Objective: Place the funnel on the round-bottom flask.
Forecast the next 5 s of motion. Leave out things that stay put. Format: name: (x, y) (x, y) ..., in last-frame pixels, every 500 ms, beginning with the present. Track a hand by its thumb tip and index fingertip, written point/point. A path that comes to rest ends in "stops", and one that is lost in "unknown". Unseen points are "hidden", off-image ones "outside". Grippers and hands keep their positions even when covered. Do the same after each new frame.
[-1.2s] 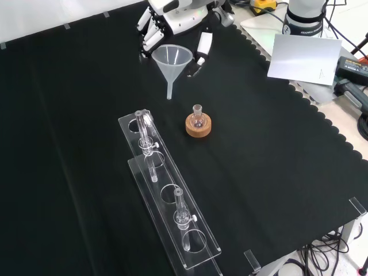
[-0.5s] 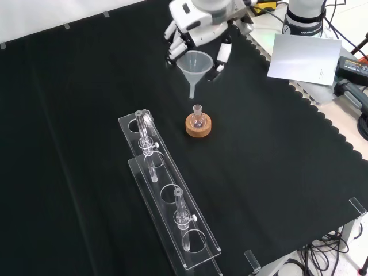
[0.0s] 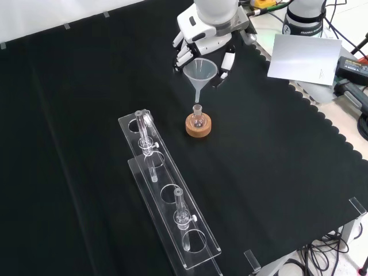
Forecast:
translucent plastic funnel: (200, 74) (198, 76) (196, 79) (195, 81) (197, 84) (197, 87) (194, 89) (196, 92) (198, 95) stops
white five-fingered robot hand: (213, 86)/(177, 74) (211, 88)/(176, 75) (209, 90)/(174, 78) (208, 93)/(173, 80) (211, 95)/(175, 83) (211, 97)/(175, 86) (208, 99)/(173, 88) (211, 102)/(175, 92) (214, 105)/(177, 96) (213, 104)/(176, 97) (215, 103)/(173, 99)

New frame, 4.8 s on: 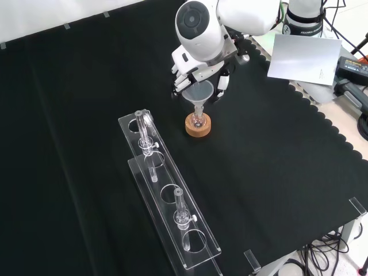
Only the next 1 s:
white five-fingered robot hand: (213, 102)/(174, 98) (218, 104)/(172, 100) (223, 102)/(173, 96)

